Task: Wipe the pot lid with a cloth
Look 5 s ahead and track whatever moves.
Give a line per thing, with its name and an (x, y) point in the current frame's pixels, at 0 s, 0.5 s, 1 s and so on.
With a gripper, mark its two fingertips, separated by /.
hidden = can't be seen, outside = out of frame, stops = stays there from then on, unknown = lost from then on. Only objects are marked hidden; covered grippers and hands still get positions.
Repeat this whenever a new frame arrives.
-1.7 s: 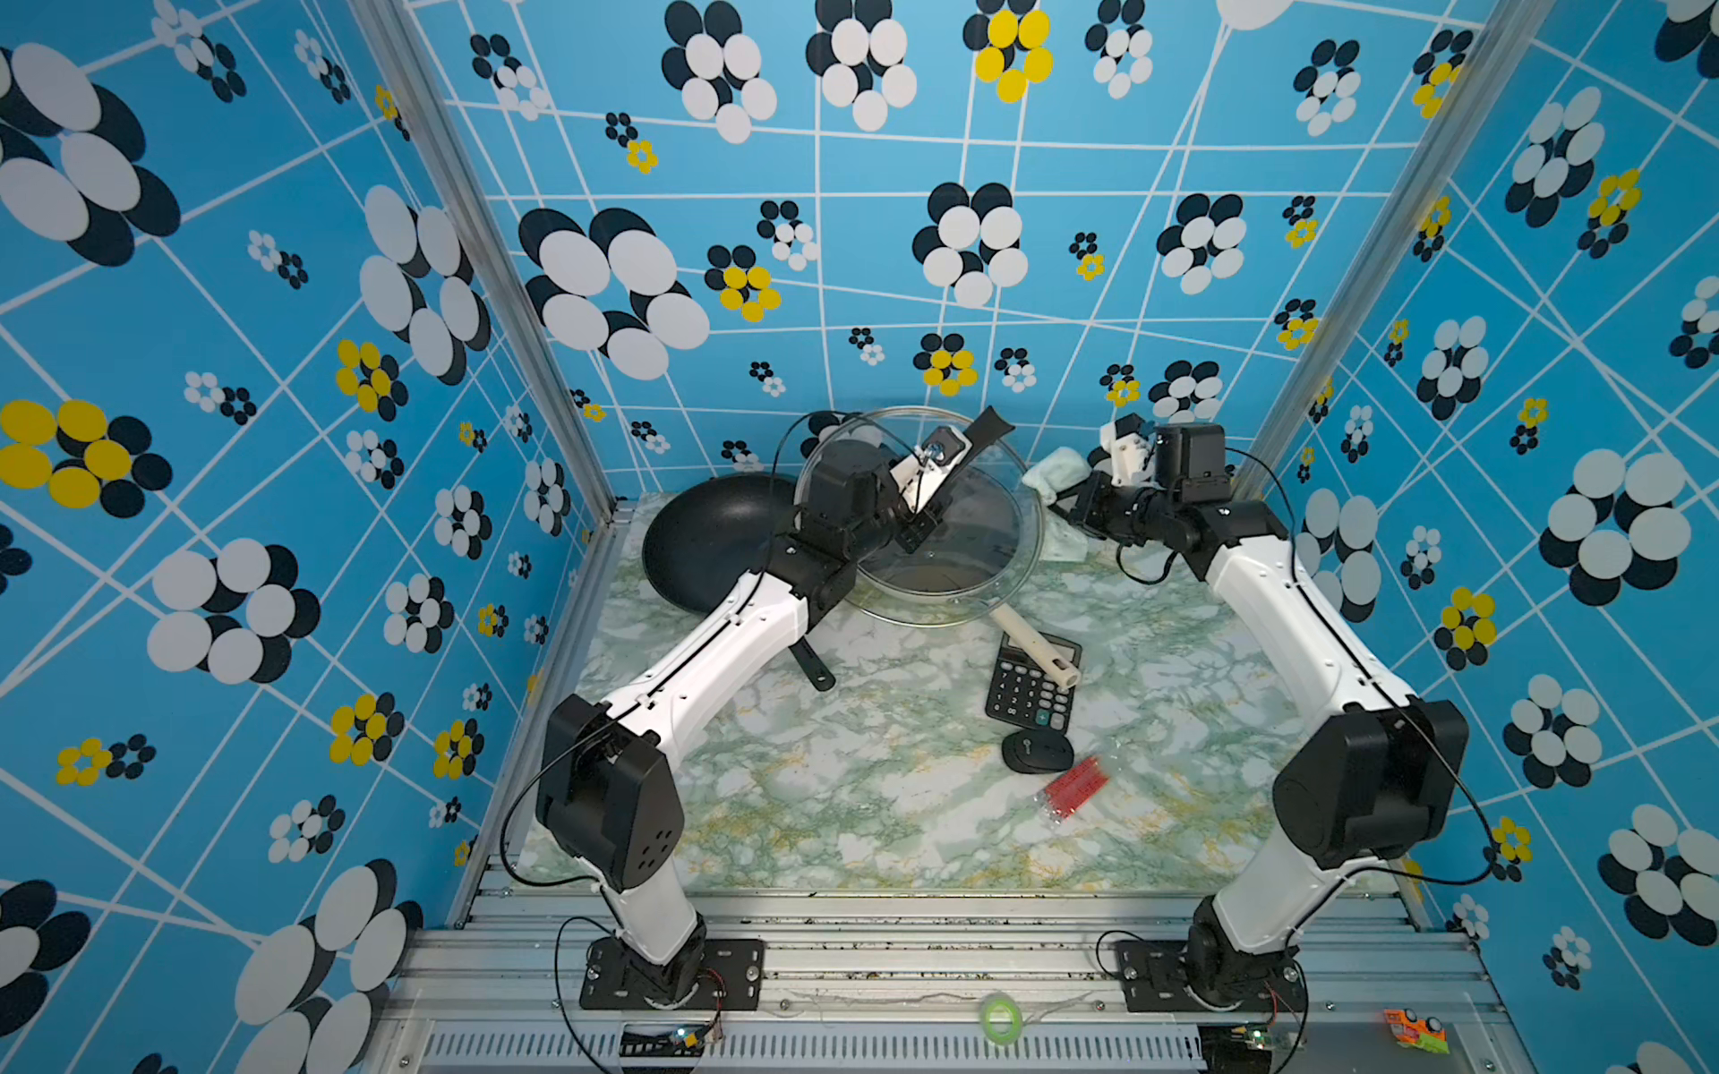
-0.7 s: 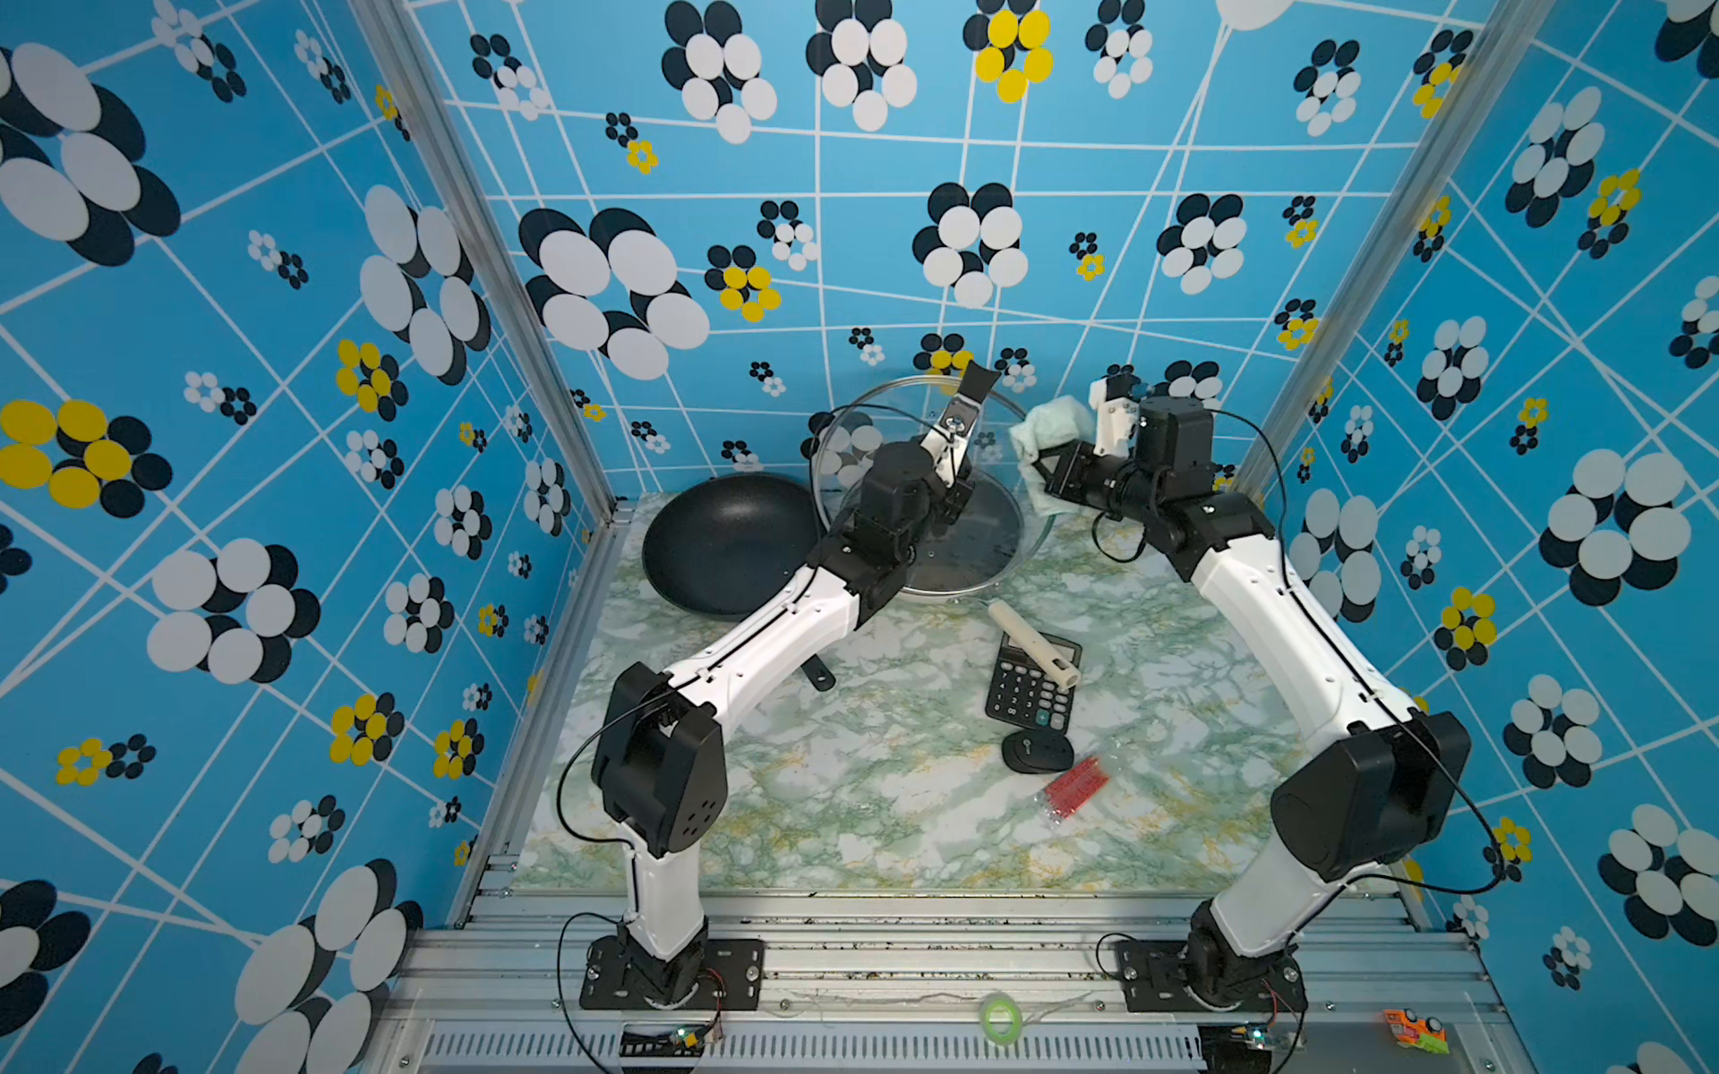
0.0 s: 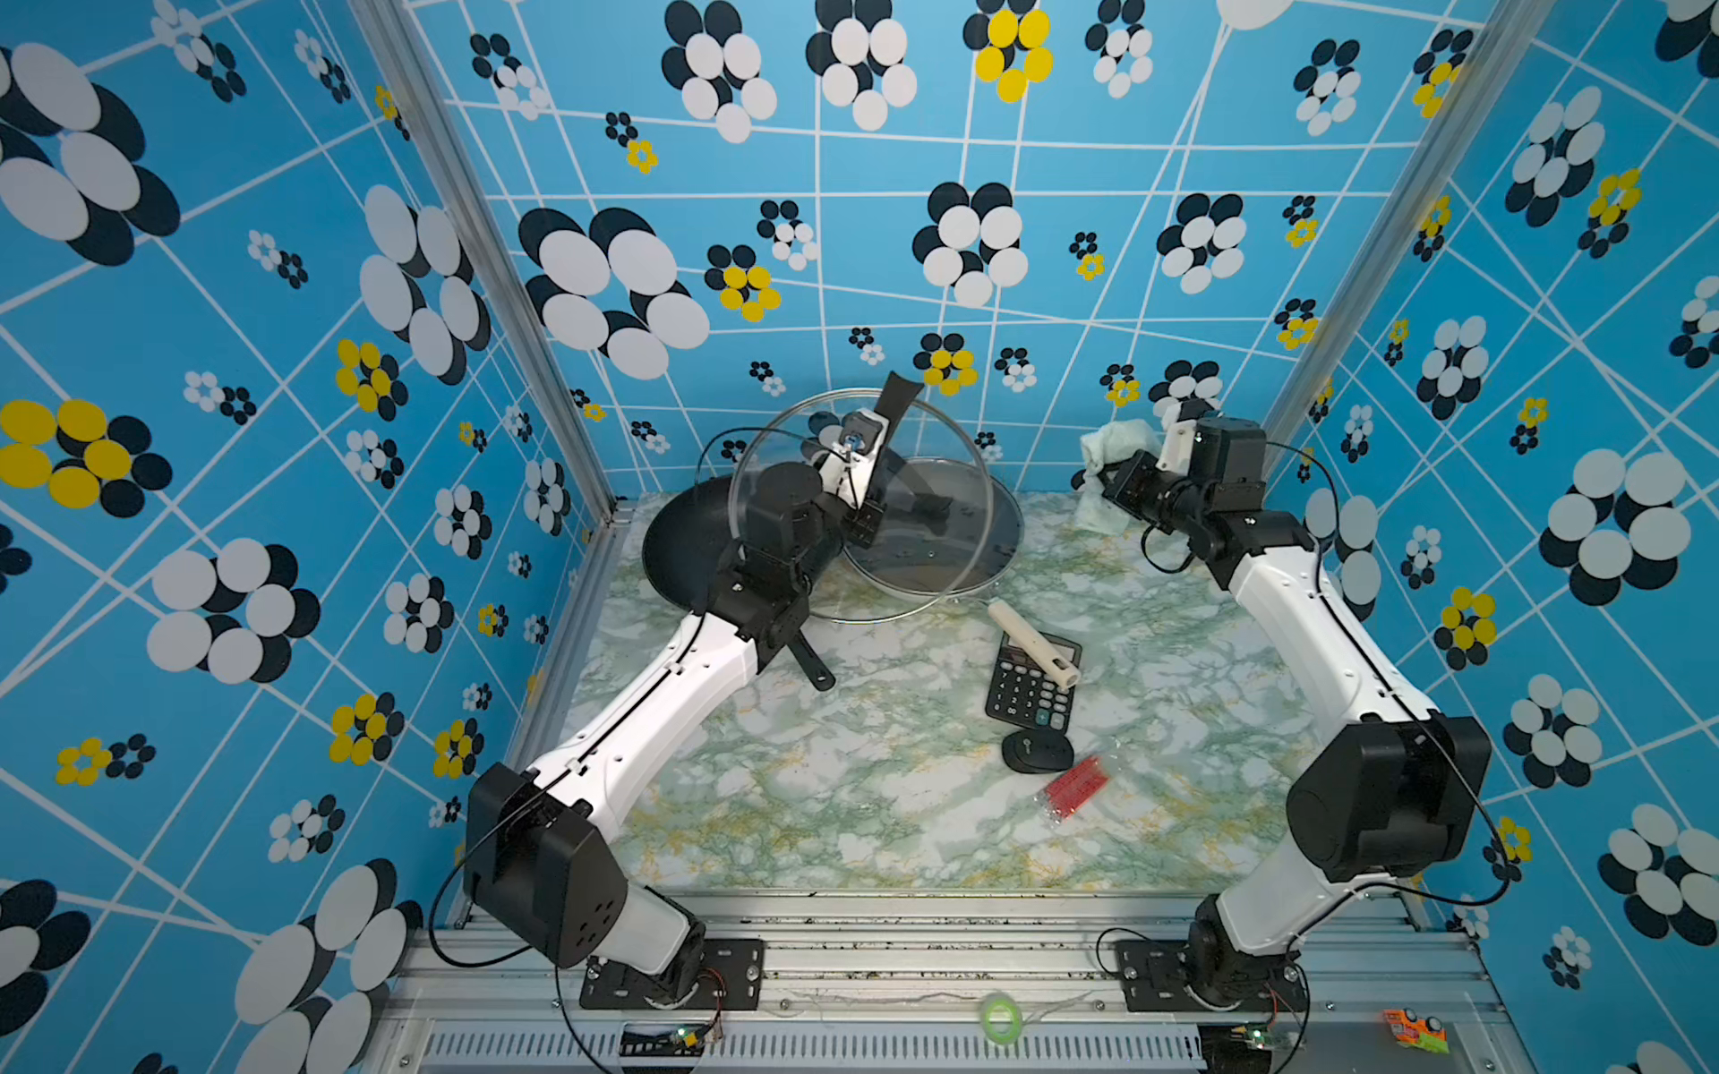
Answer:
glass lid with dark rim: (862, 505) (787, 528) (741, 541) stops
pale green cloth: (1109, 470) (1079, 478) (1070, 484) (1081, 484) (1080, 480) (1080, 478) (1080, 479) (1078, 482) (1069, 481) (1061, 473) (1053, 448)
robot's left gripper: (860, 450)/(884, 462) (753, 465)/(776, 468) (726, 506)/(747, 506) (721, 499)/(741, 498) (717, 502)/(737, 500) (722, 504)/(742, 502) (722, 502)/(741, 500) (718, 500)/(756, 495) (686, 457)/(752, 439) (825, 479)/(877, 445) (886, 493)/(924, 457)
robot's right gripper: (1100, 471)/(1103, 473) (1038, 484)/(1040, 485) (1066, 481)/(1068, 482) (1070, 489)/(1073, 490) (1069, 492)/(1072, 494) (1071, 485)/(1074, 486) (1071, 487)/(1074, 488) (1071, 491)/(1074, 492) (1060, 493)/(1063, 493) (1048, 479)/(1051, 480) (1040, 457)/(1042, 457)

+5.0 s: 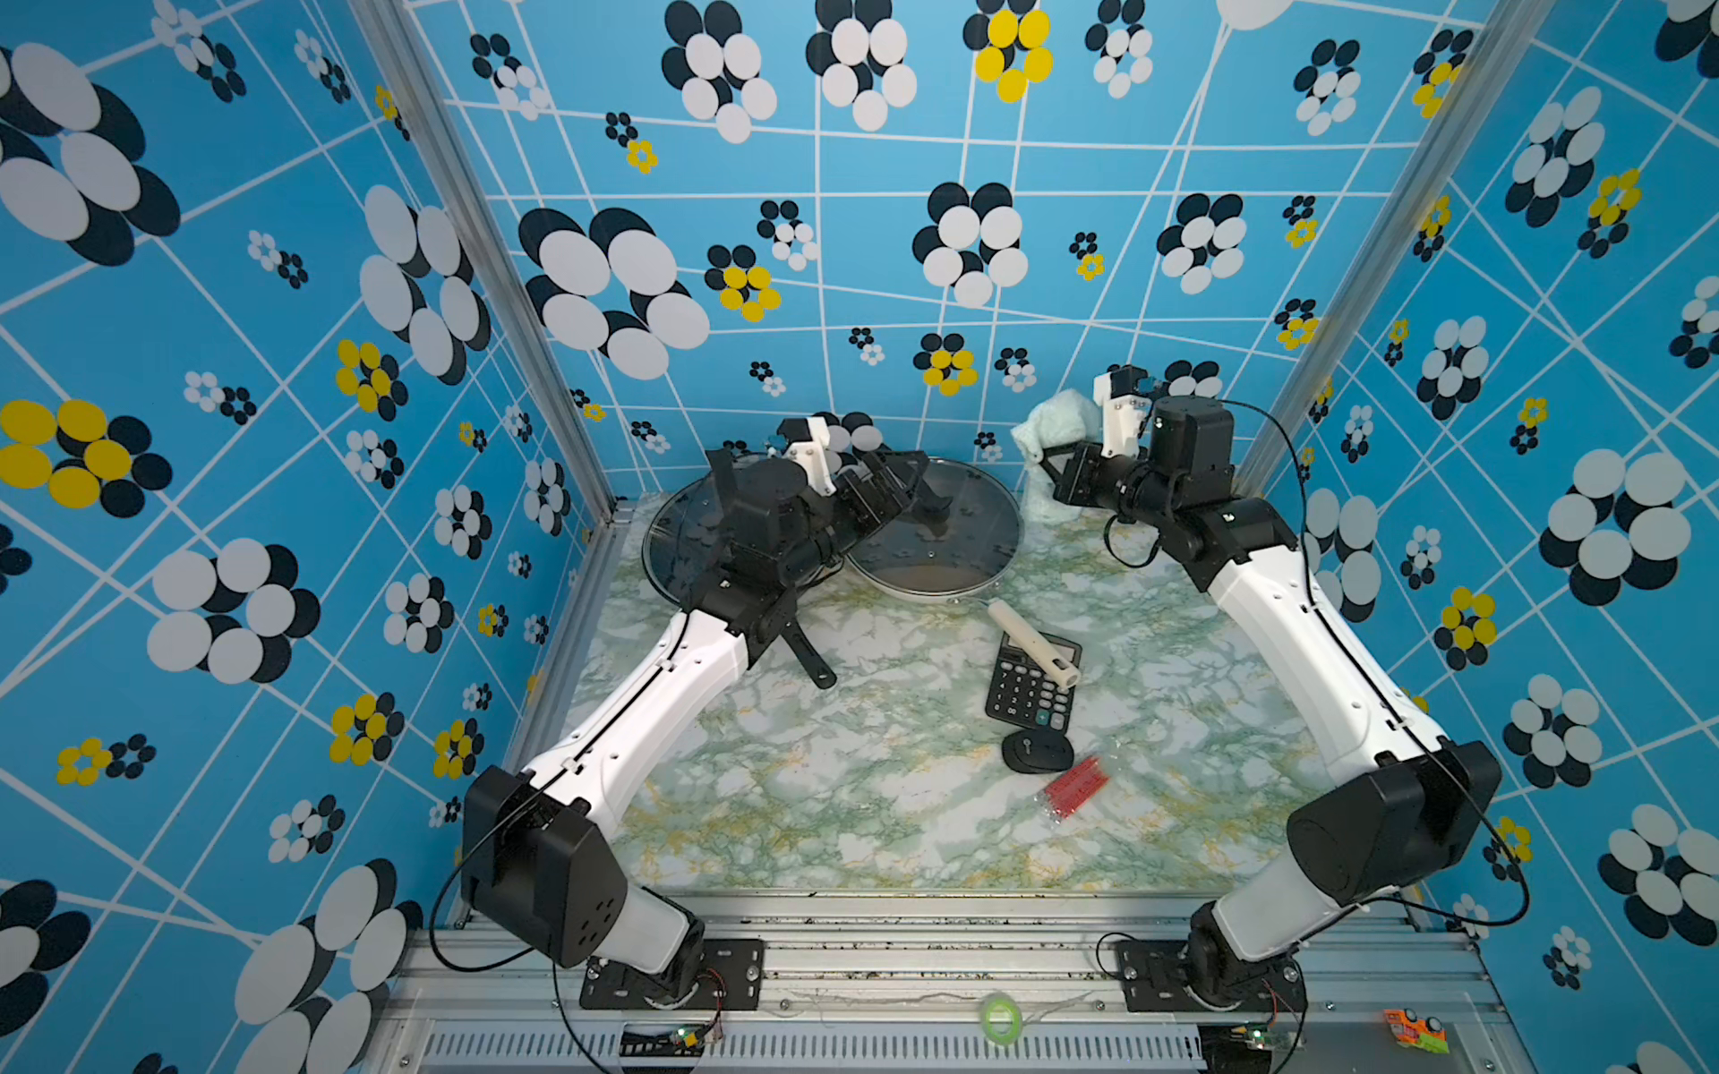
pale green cloth: (1053, 448) (984, 469) (929, 491) (913, 510) (902, 510) (859, 507) (815, 503) (778, 528) (769, 541) stops
robot's left gripper: (886, 493)/(924, 457) (920, 496)/(932, 437) (929, 533)/(938, 466) (926, 543)/(932, 474) (921, 525)/(922, 481) (905, 509)/(905, 492) (829, 499)/(830, 486) (786, 530)/(790, 521) (779, 550)/(785, 541) (785, 537)/(790, 529) (773, 549)/(779, 541)
robot's right gripper: (1040, 457)/(1043, 457) (959, 481)/(961, 480) (915, 498)/(918, 496) (893, 516)/(896, 513) (882, 518)/(898, 507) (881, 524)/(905, 507) (988, 457)/(1028, 449) (938, 462)/(974, 452) (927, 486)/(958, 474) (912, 506)/(939, 495) (911, 498)/(926, 491)

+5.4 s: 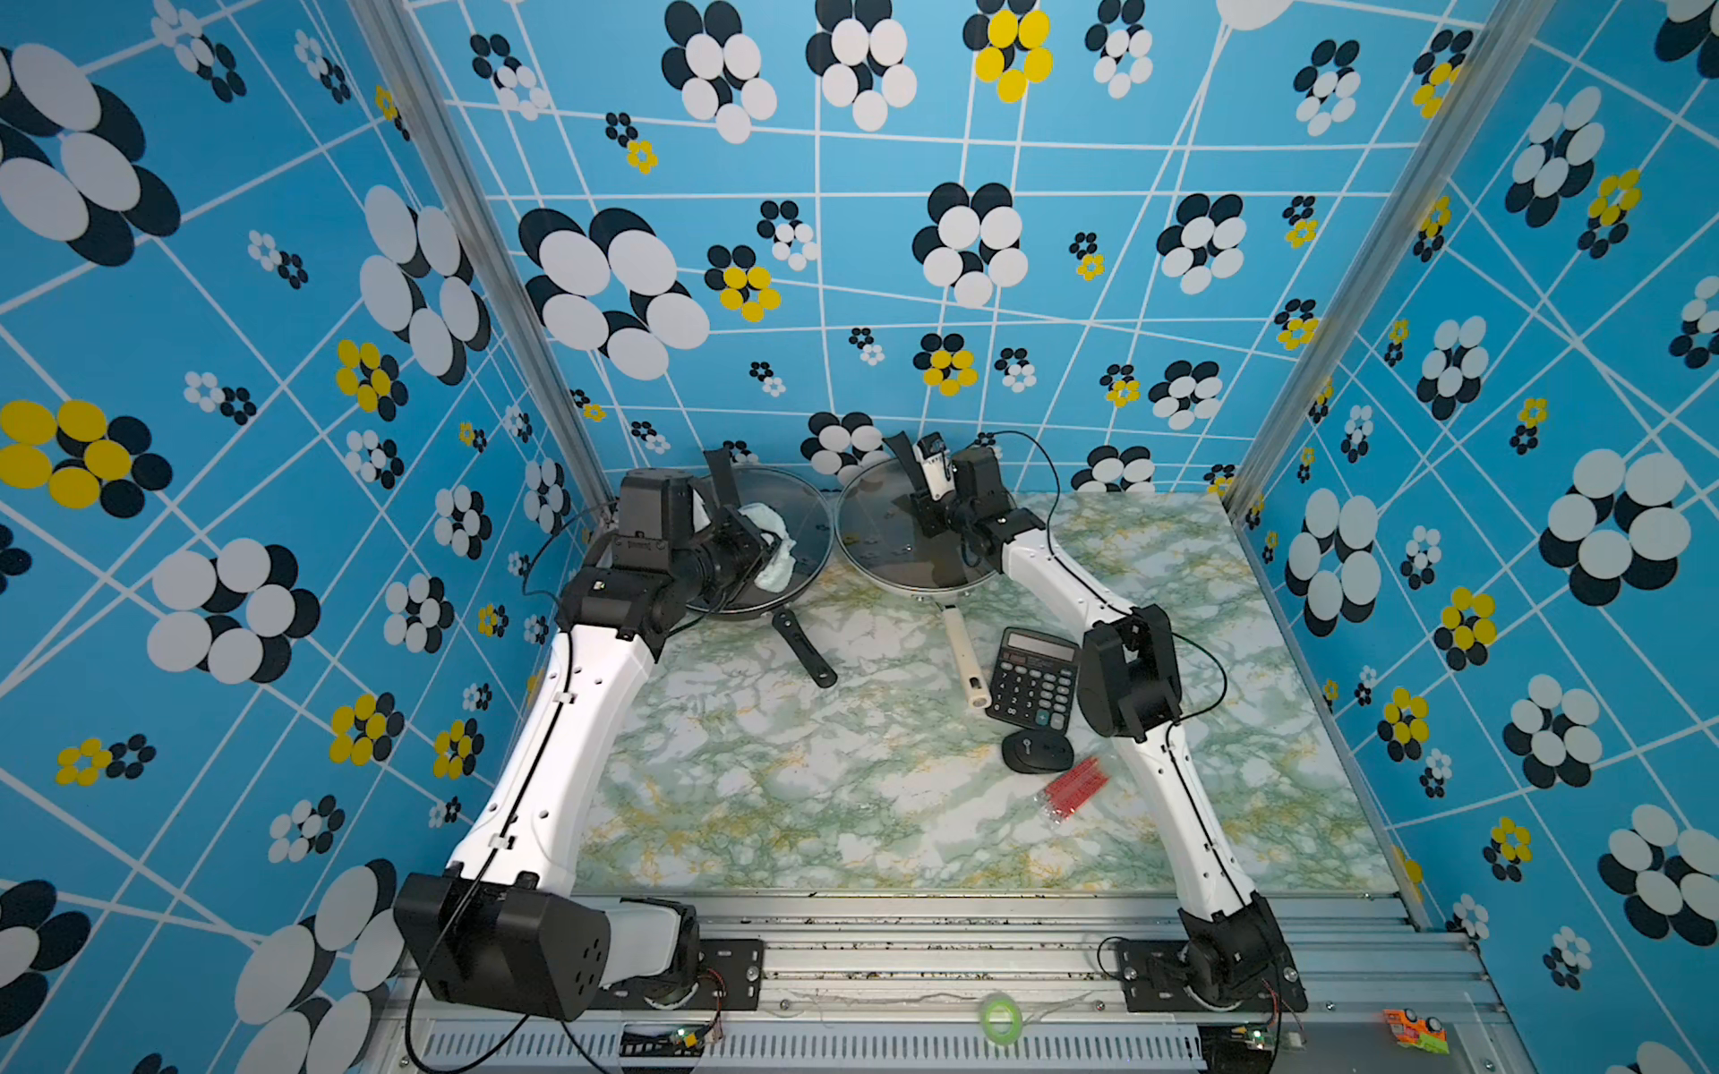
glass lid with silver rim: (927, 521) (939, 486) (966, 469) (1017, 493) (1053, 493) (1060, 461) (1025, 456) (998, 484) (986, 487) (993, 439) (995, 421)
pale green cloth: (763, 545) (770, 534) (805, 518) (876, 496) (937, 490) (985, 503) (1045, 497) (1006, 463) (932, 446) (948, 475) (1025, 462)
robot's left gripper: (772, 548)/(778, 539) (779, 548)/(784, 540) (804, 517)/(809, 509) (884, 483)/(889, 477) (945, 488)/(951, 484) (991, 511)/(999, 510) (1069, 509)/(1077, 511) (1047, 494)/(1055, 497) (921, 433)/(930, 434) (950, 483)/(958, 483) (1056, 475)/(1064, 477)
robot's right gripper: (913, 497)/(929, 490) (928, 474)/(945, 468) (964, 426)/(983, 427) (1053, 489)/(1061, 504) (1096, 436)/(1089, 453) (1071, 439)/(1059, 455) (1032, 440)/(1022, 456) (984, 469)/(976, 486) (979, 472)/(971, 489) (997, 396)/(985, 410) (1003, 391)/(991, 404)

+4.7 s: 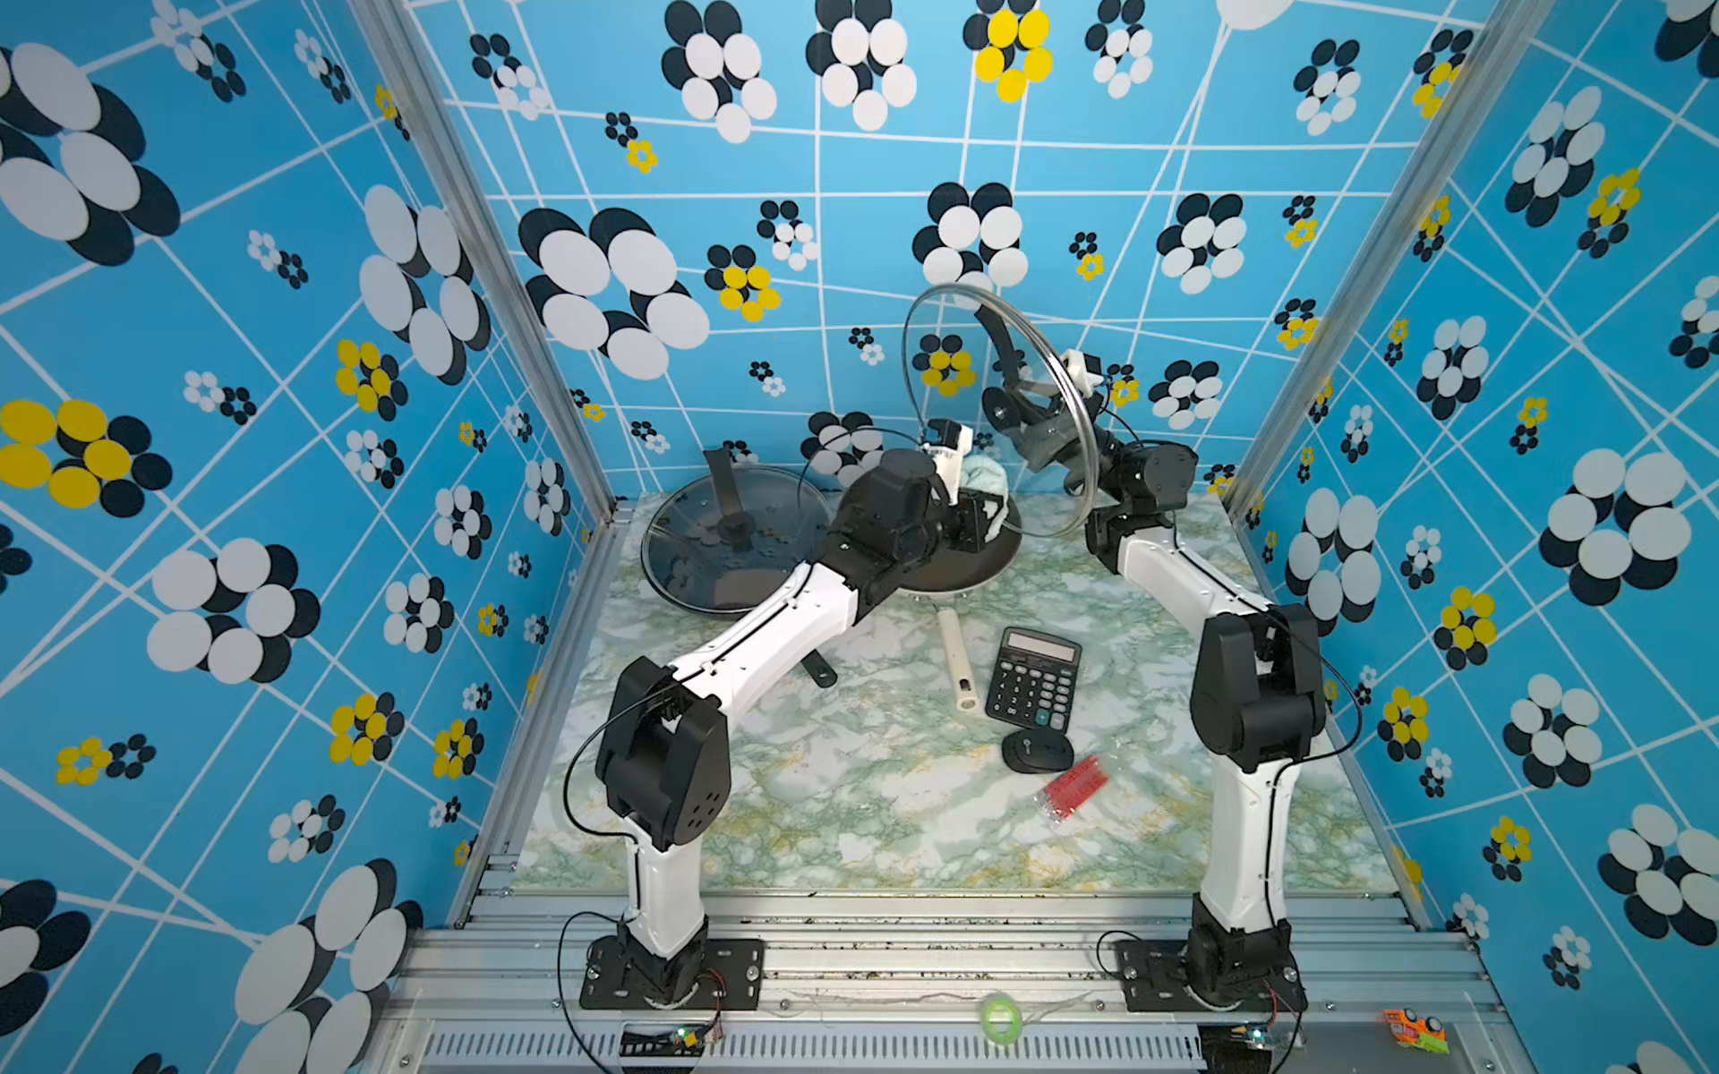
glass lid with silver rim: (999, 411) (993, 425) (988, 428) (987, 428) (988, 424) (985, 438) (979, 459) (988, 439) (997, 400) stops
pale green cloth: (980, 494) (1029, 450) (977, 445) (963, 440) (978, 451) (995, 438) (982, 400) (904, 374) (914, 388) (1001, 432) (997, 415)
robot's left gripper: (995, 501)/(1004, 502) (1054, 451)/(1062, 455) (962, 439)/(970, 439) (1011, 457)/(1020, 459) (967, 442)/(975, 442) (1058, 472)/(1066, 476) (1005, 395)/(1014, 399) (910, 372)/(920, 373) (928, 397)/(937, 398) (1024, 486)/(1032, 489) (1034, 396)/(1044, 403)
robot's right gripper: (1006, 380)/(993, 393) (997, 403)/(986, 417) (985, 427)/(975, 441) (1006, 390)/(994, 404) (993, 400)/(981, 413) (998, 395)/(987, 408) (985, 433)/(976, 447) (991, 412)/(980, 427) (1008, 359)/(993, 372) (1009, 354)/(994, 366) (997, 371)/(984, 384)

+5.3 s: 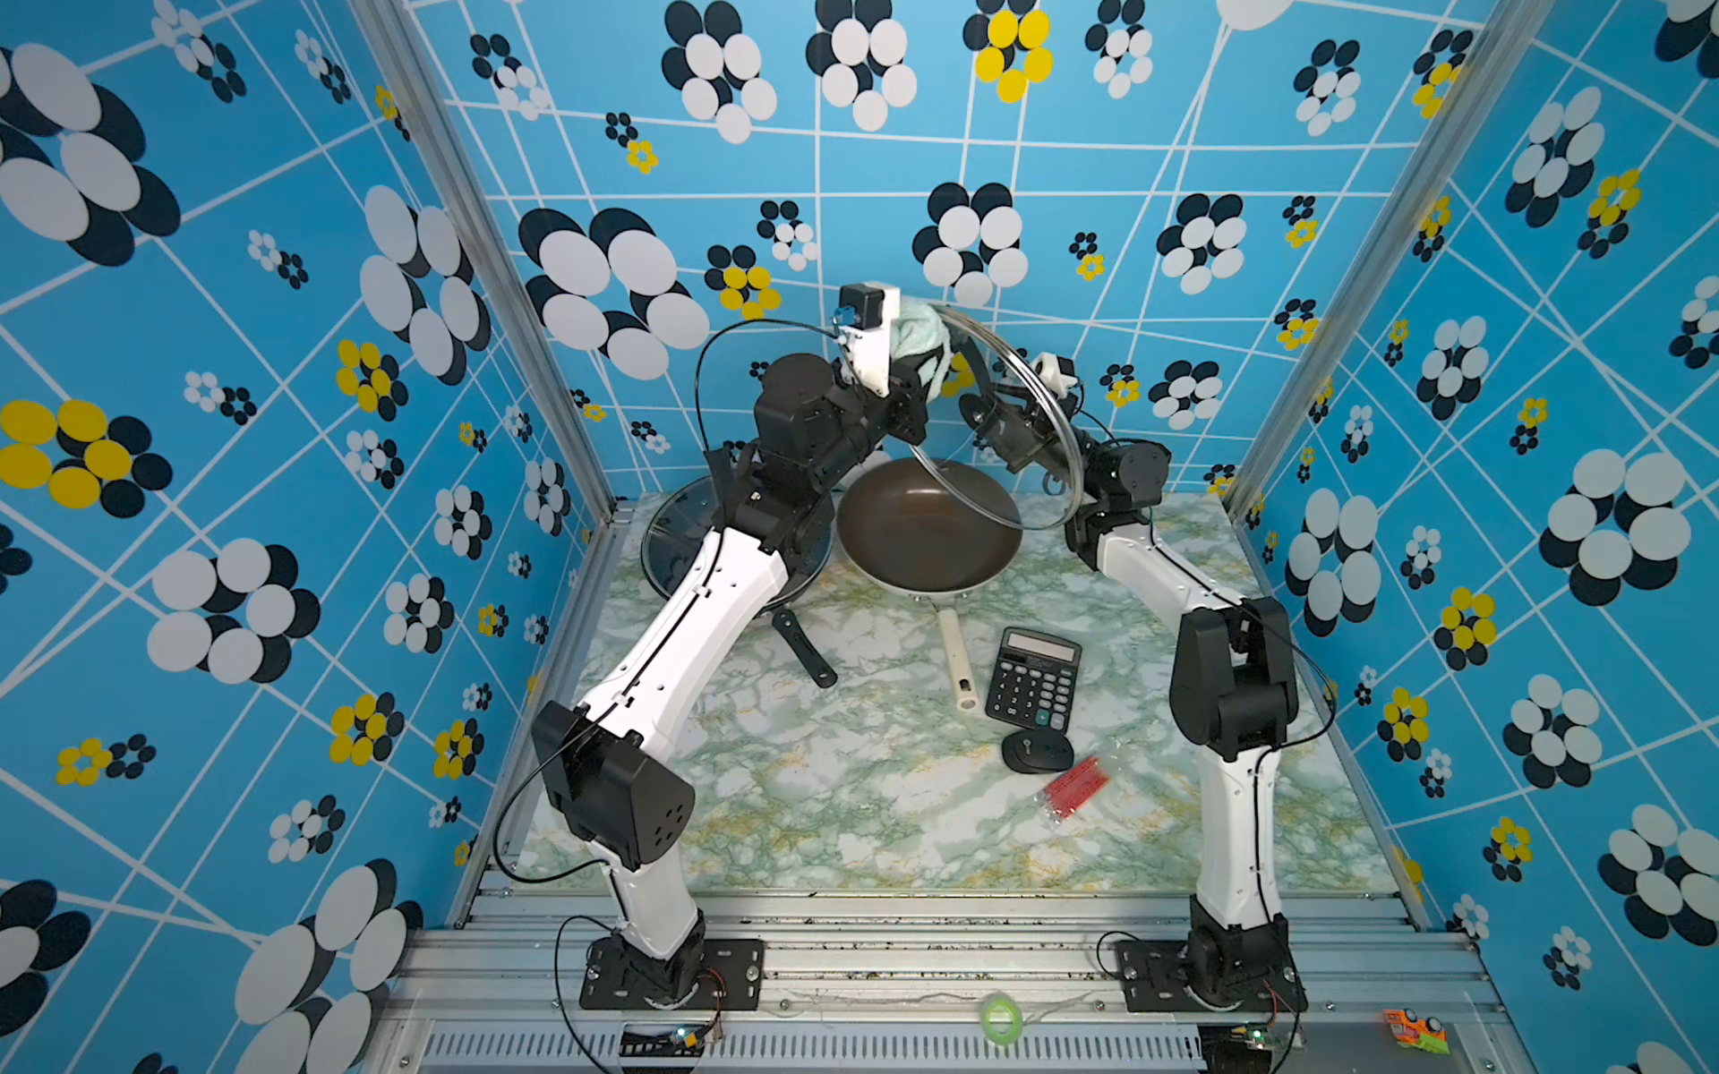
glass lid with silver rim: (986, 419) (996, 397) (1003, 383) (1007, 380) (1011, 377) (998, 388) (981, 425) (975, 469) (970, 504) (966, 531) (978, 536)
pale green cloth: (913, 349) (950, 416) (972, 454) (970, 447) (968, 440) (922, 436) (860, 447) (888, 483) (951, 517) (940, 479) (940, 490)
robot's left gripper: (932, 346)/(943, 349) (942, 440)/(951, 440) (986, 452)/(995, 453) (971, 429)/(980, 429) (991, 443)/(1000, 443) (943, 428)/(952, 427) (852, 454)/(861, 451) (876, 485)/(887, 486) (984, 560)/(993, 563) (916, 486)/(924, 485) (963, 478)/(971, 479)
robot's right gripper: (985, 382)/(972, 395) (996, 365)/(982, 378) (1012, 348)/(997, 360) (1020, 342)/(1005, 353) (1027, 343)/(1012, 354) (1014, 350)/(1000, 362) (979, 388)/(974, 400) (997, 435)/(1013, 440) (976, 448)/(996, 448) (993, 499)/(1012, 492) (983, 511)/(1001, 503)

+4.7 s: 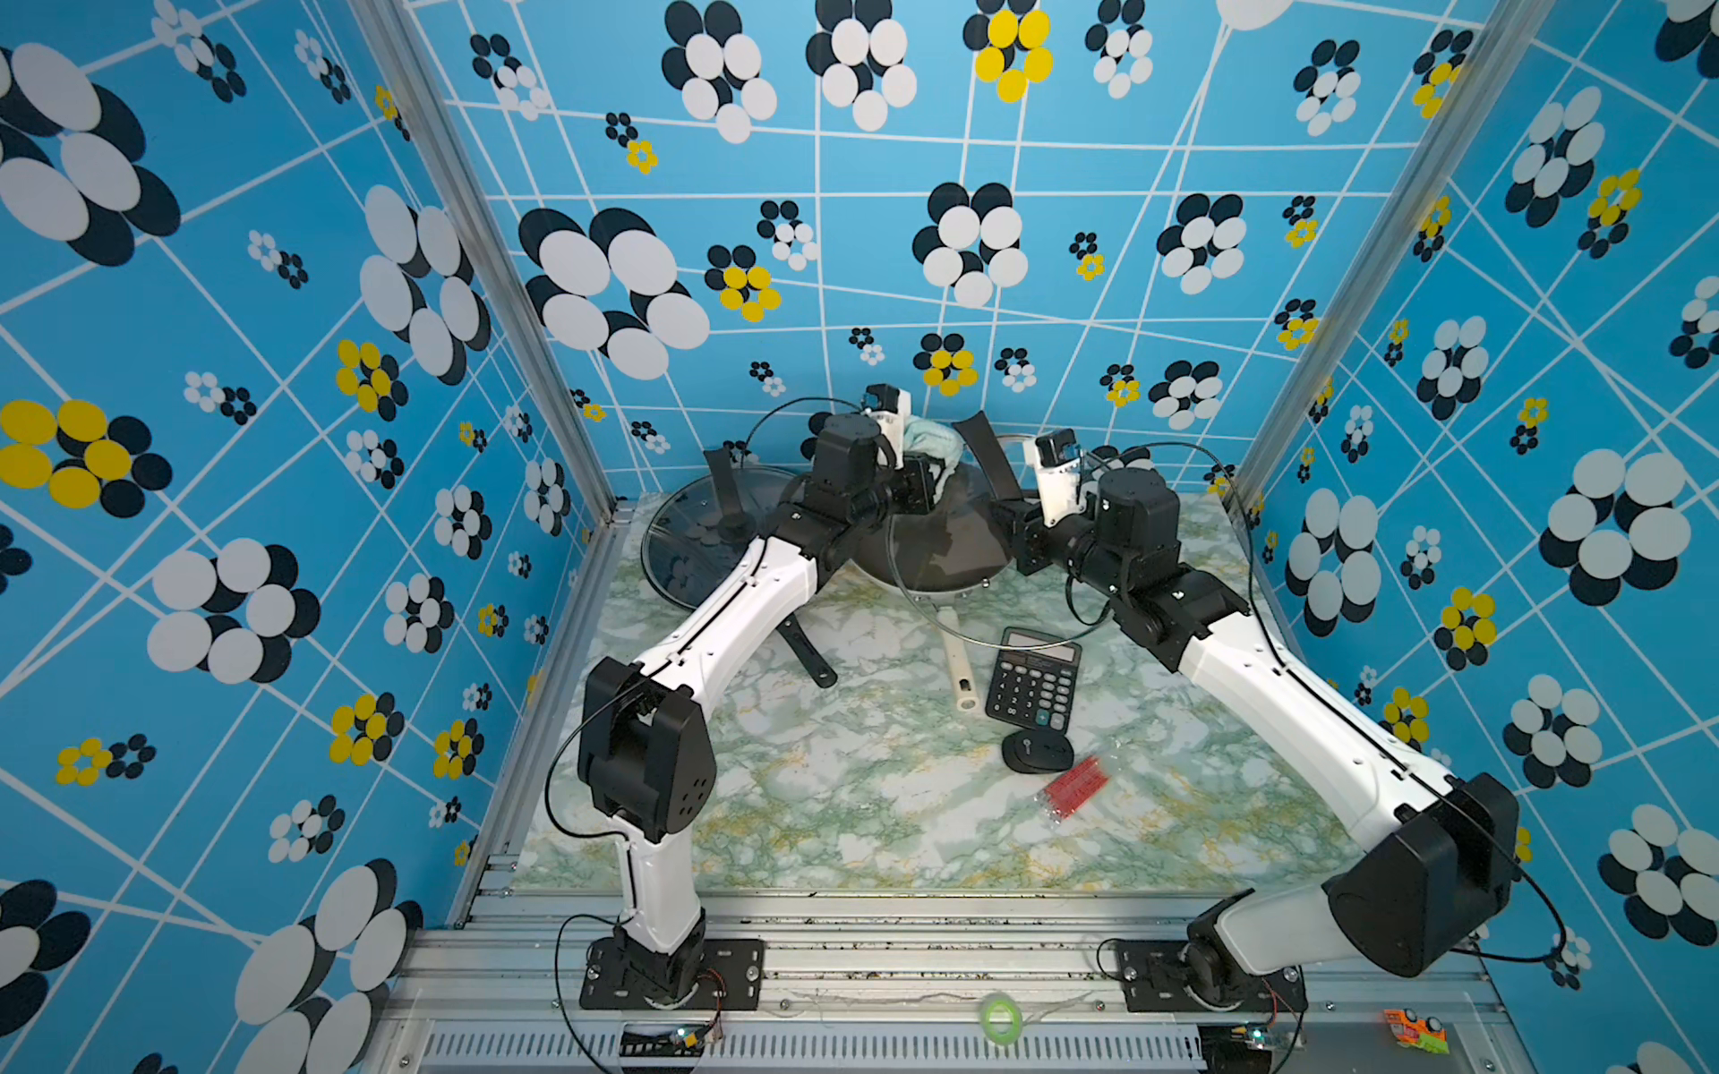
glass lid with silver rim: (962, 540) (988, 534) (1008, 532) (998, 549) (988, 567) (976, 567) (964, 567) (978, 562) (961, 550) (952, 552) (968, 555)
pale green cloth: (929, 451) (947, 517) (957, 558) (935, 500) (913, 443) (949, 442) (986, 440) (972, 445) (1021, 480) (931, 446) (965, 446)
robot's left gripper: (936, 466)/(945, 466) (958, 522)/(966, 523) (948, 585)/(956, 587) (919, 501)/(927, 501) (917, 456)/(926, 456) (1041, 485)/(1049, 488) (974, 455)/(983, 457) (936, 462)/(945, 464) (1029, 512)/(1037, 517) (894, 464)/(903, 466) (937, 476)/(947, 479)
robot's right gripper: (990, 503)/(1008, 495) (986, 511)/(1005, 504) (1008, 487)/(1027, 482) (973, 533)/(988, 520) (943, 570)/(953, 549) (945, 551)/(953, 532) (932, 572)/(937, 552) (931, 566)/(936, 547) stops

